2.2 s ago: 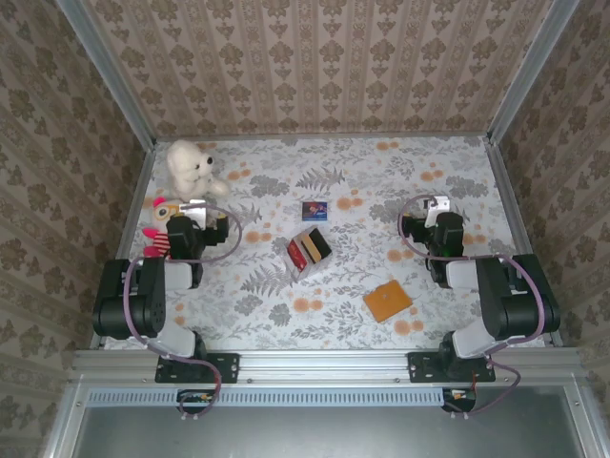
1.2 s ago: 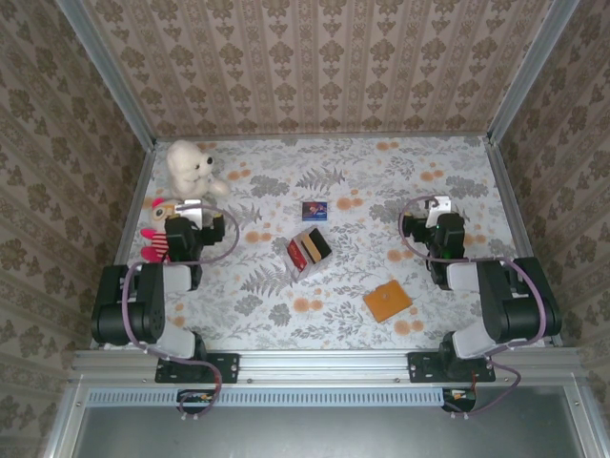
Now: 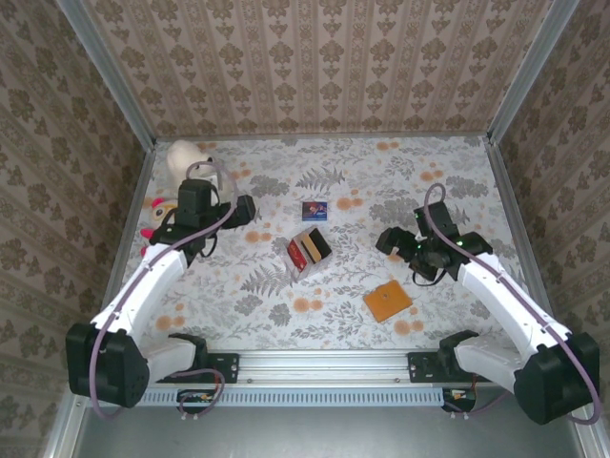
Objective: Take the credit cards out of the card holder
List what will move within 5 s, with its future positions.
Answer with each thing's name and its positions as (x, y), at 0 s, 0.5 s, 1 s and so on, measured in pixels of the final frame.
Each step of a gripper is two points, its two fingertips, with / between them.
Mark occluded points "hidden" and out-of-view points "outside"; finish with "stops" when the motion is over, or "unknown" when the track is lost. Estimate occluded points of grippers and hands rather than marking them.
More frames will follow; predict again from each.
orange card holder: (387, 301) (387, 301) (377, 273) (373, 260) (373, 255) (376, 259) (381, 281) (381, 287) (377, 281) (388, 262) (387, 262)
robot's left gripper: (214, 210)/(247, 203) (214, 208)/(247, 204) (213, 203)/(246, 198) (213, 202)/(246, 198) (212, 202)/(246, 198) (212, 202)/(246, 198) (211, 202)/(245, 198) (215, 202)/(248, 198) (215, 204)/(248, 199) (229, 206)/(261, 201) (299, 212)/(326, 207)
robot's right gripper: (382, 247)/(411, 265) (373, 282)/(404, 301) (363, 272)/(391, 285) (355, 229)/(383, 237) (354, 227)/(374, 228) (372, 240)/(394, 239) (393, 267)/(417, 266) (361, 279)/(392, 277) (348, 283)/(370, 284) (365, 244)/(388, 249) (391, 238)/(416, 248)

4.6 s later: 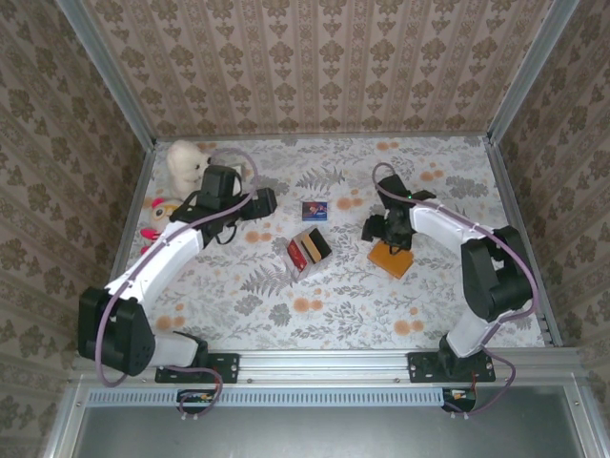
orange card holder: (391, 258) (386, 263) (380, 269) (378, 270) (377, 270) (370, 270) (357, 271) (356, 270) (356, 268) (360, 264) (364, 260)
clear box of cards: (308, 252) (308, 252) (308, 252) (307, 252) (306, 252) (296, 249) (285, 248) stops
robot's left gripper: (238, 205)/(270, 200) (311, 213)/(336, 209) (351, 242)/(369, 241) (356, 259)/(371, 256) (353, 267)/(368, 263) (332, 258)/(346, 254) (335, 261)/(350, 256) (338, 269)/(349, 264) (337, 272)/(348, 267) (341, 270)/(348, 267) (350, 258)/(350, 258)
robot's right gripper: (370, 239)/(394, 245) (391, 242)/(416, 252) (384, 256)/(404, 268) (384, 262)/(400, 272) (381, 256)/(399, 264) (370, 259)/(388, 267) (362, 265)/(379, 272) (364, 273)/(374, 278) (362, 272)/(371, 278) (361, 272)/(370, 277) (365, 265)/(375, 271)

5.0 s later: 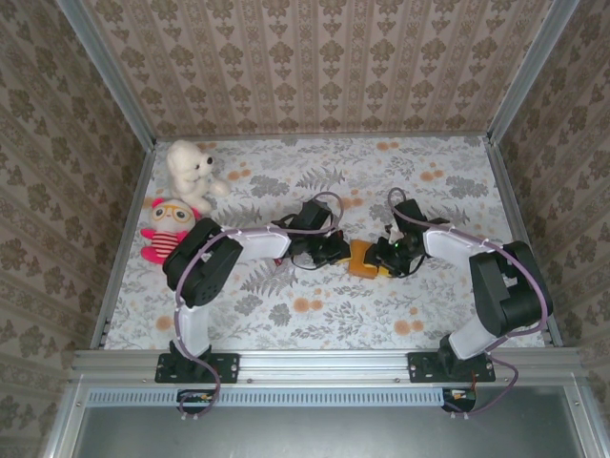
robot's right gripper: (365, 265)/(375, 271) (365, 255)/(378, 260) (360, 261)/(371, 265) (365, 257)/(370, 260) (376, 255)/(378, 256) (376, 255)/(376, 256) (374, 256)/(375, 256) (376, 255)/(376, 255) (392, 259)/(392, 259) (389, 264)/(396, 266) (388, 256)/(388, 256)

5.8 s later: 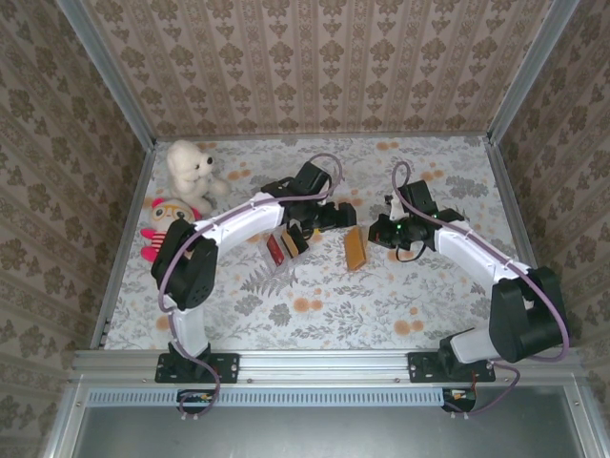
orange card holder: (356, 250) (359, 255) (361, 255) (365, 255) (367, 256) (367, 257) (366, 258) (367, 257) (368, 257) (367, 257) (362, 256)
robot's left gripper: (324, 230)/(351, 224) (318, 229)/(345, 223) (327, 239)/(346, 235) (345, 246)/(356, 244) (347, 257)/(355, 256) (348, 257)/(357, 256) (342, 253)/(350, 252) (343, 255)/(352, 254) (347, 257)/(356, 256) (360, 254)/(367, 253) (352, 253)/(353, 253)
robot's right gripper: (369, 237)/(369, 237) (366, 239)/(366, 239) (397, 247)/(397, 247) (403, 254)/(403, 254) (406, 259)/(406, 259) (406, 263)/(407, 264) (406, 263)/(406, 263) (406, 263)/(406, 264) (403, 262)/(403, 262) (402, 262)/(402, 262) (396, 253)/(404, 256)

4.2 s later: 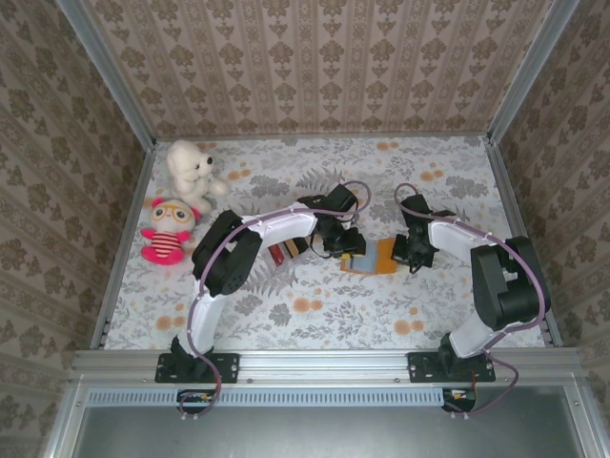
orange card holder: (368, 257) (366, 257) (359, 256) (353, 256) stops
robot's left gripper: (353, 257)/(361, 255) (362, 253)/(364, 253) (346, 253)/(347, 253) (343, 254)/(353, 254) (354, 253)/(367, 252) (341, 244)/(352, 242) (335, 250)/(342, 248) (341, 253)/(347, 251) (346, 256)/(352, 254) (346, 258)/(353, 255) (350, 258)/(355, 256)
robot's right gripper: (403, 262)/(403, 262) (401, 263)/(401, 263) (392, 243)/(402, 247) (385, 233)/(396, 239) (389, 233)/(400, 238) (374, 242)/(378, 243) (359, 257)/(361, 257) (366, 254)/(367, 254) (371, 255)/(373, 256) stops

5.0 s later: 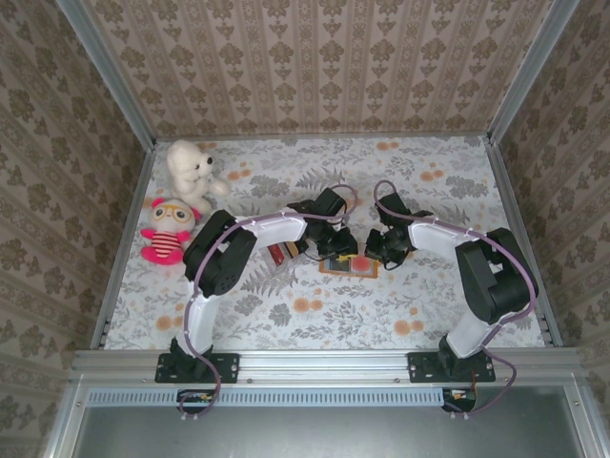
red credit card: (361, 259) (360, 258) (356, 256) (341, 250) (340, 233) (355, 227) (355, 218) (350, 206) (345, 195) (338, 193) (330, 191)
robot's left gripper: (350, 258)/(355, 256) (351, 256)/(351, 256) (347, 255)/(347, 255) (333, 249)/(333, 249) (334, 228)/(334, 229) (347, 226)/(347, 226) (353, 230)/(353, 230) (320, 205)/(340, 218) (310, 212)/(329, 207) (319, 199)/(327, 194) (317, 196)/(322, 192)
robot's right gripper: (369, 257)/(371, 258) (370, 257)/(371, 258) (370, 257)/(372, 257) (370, 245)/(378, 249) (362, 211)/(376, 227) (359, 211)/(372, 230) (361, 220)/(364, 225) (368, 203)/(368, 203) (354, 190)/(354, 190) (347, 187)/(347, 188) (338, 185)/(339, 186)

